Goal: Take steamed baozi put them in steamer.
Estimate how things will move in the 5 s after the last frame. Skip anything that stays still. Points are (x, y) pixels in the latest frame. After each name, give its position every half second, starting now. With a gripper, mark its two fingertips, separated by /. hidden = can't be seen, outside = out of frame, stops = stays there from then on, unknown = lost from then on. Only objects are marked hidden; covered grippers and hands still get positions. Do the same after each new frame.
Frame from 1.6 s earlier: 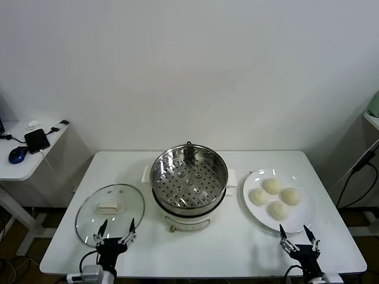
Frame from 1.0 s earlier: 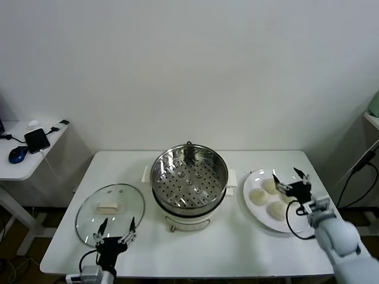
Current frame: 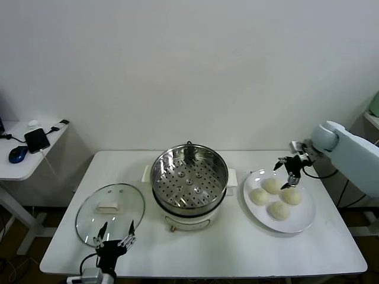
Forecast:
white baozi: (272, 186) (272, 186) (262, 181) (239, 168) (215, 155) (198, 151) (192, 160) (189, 164) stops
robot's right gripper: (276, 172)/(282, 190) (276, 174)/(282, 191) (273, 178)/(277, 194) (271, 173)/(274, 184) (221, 132)/(229, 144) (187, 154)/(201, 160) (184, 161)/(198, 165) (182, 159)/(202, 166) (215, 135)/(233, 149) (261, 165)/(270, 185) (263, 184)/(267, 203)

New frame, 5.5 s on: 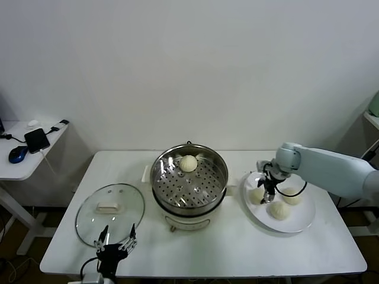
white baozi: (259, 196) (256, 185) (222, 155) (179, 164) (170, 177) (169, 179) stops
white baozi: (278, 210) (278, 210) (278, 210) (278, 210) (278, 210) (278, 210) (278, 210) (278, 210) (278, 210) (278, 209) (266, 180)
robot's left gripper: (107, 227)/(133, 225) (107, 226)/(133, 224) (109, 222)/(135, 221) (108, 222)/(134, 220) (108, 222)/(135, 221) (108, 221)/(134, 220) (110, 219)/(136, 218) (109, 223)/(135, 221) (109, 225)/(135, 224) stops
robot's right gripper: (259, 188)/(262, 204) (258, 173)/(260, 187) (211, 139)/(212, 155) (179, 161)/(179, 177) (173, 171)/(172, 186) (178, 162)/(179, 182) (246, 155)/(253, 176) (282, 189)/(291, 210) (282, 197)/(289, 218) (278, 202)/(284, 220) (269, 176)/(275, 192)

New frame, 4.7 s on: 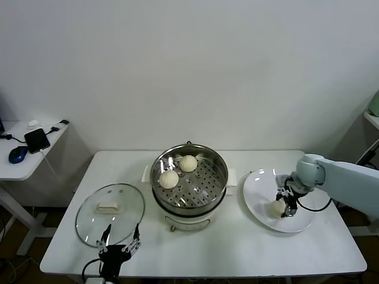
white baozi: (278, 209) (257, 161) (200, 170) (188, 193) (186, 198) stops
white baozi: hidden (291, 196) (291, 196) (291, 196) (291, 196) (291, 196) (291, 196) (291, 196) (291, 196) (292, 193) (258, 151)
robot's right gripper: (278, 201)/(283, 217) (249, 151)/(257, 166) (192, 168)/(210, 178) (179, 193)/(199, 198) (174, 198)/(197, 202) (198, 158)/(220, 169) (273, 154)/(286, 173) (291, 180)/(299, 199) (290, 187)/(296, 205) (292, 186)/(296, 201) (256, 144)/(260, 159)

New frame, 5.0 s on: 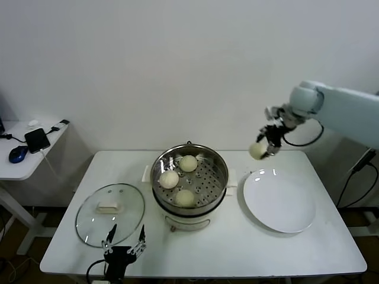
white baozi: (258, 151) (213, 161) (211, 172) (210, 182) stops
robot's left gripper: (115, 226)/(142, 226) (115, 225)/(142, 225) (117, 224)/(143, 224) (115, 224)/(142, 224) (113, 220)/(140, 220) (103, 212)/(131, 212) (89, 209)/(117, 211) (83, 204)/(106, 211) (96, 207)/(107, 218) (103, 200)/(109, 211) (102, 195)/(107, 205)
robot's right gripper: (256, 144)/(260, 159) (215, 154)/(219, 171) (212, 171)/(215, 187) (208, 171)/(211, 191) (207, 125)/(202, 145) (264, 108)/(247, 121) (301, 159)/(280, 164) (302, 201)/(280, 202) (298, 207)/(276, 208) (298, 208)/(276, 210) (297, 211)/(275, 213)

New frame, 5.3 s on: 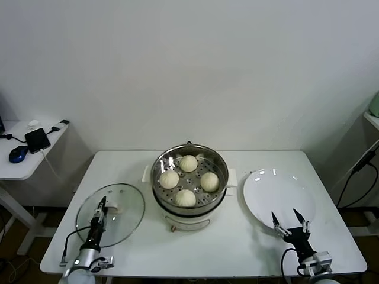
glass lid with white handle: (110, 215) (105, 210) (104, 193) (128, 174) (174, 170) (200, 175) (196, 175) (192, 175) stops
robot's left gripper: (104, 198)/(107, 204) (103, 201)/(104, 201) (90, 179)/(91, 180) (116, 155)/(117, 157) (166, 150)/(167, 152) (192, 152)/(192, 154) (188, 155)/(188, 156) (185, 157)/(185, 158) (185, 156)/(186, 162) (184, 153)/(189, 169) (143, 144)/(163, 158)
robot's right gripper: (296, 211)/(274, 213) (297, 210)/(274, 213) (300, 206)/(277, 209) (298, 204)/(275, 207) (297, 205)/(274, 209) (296, 208)/(274, 211) (296, 206)/(273, 209) (295, 205)/(272, 208) (294, 205)/(271, 209) (294, 205)/(271, 209) (295, 201)/(272, 204)

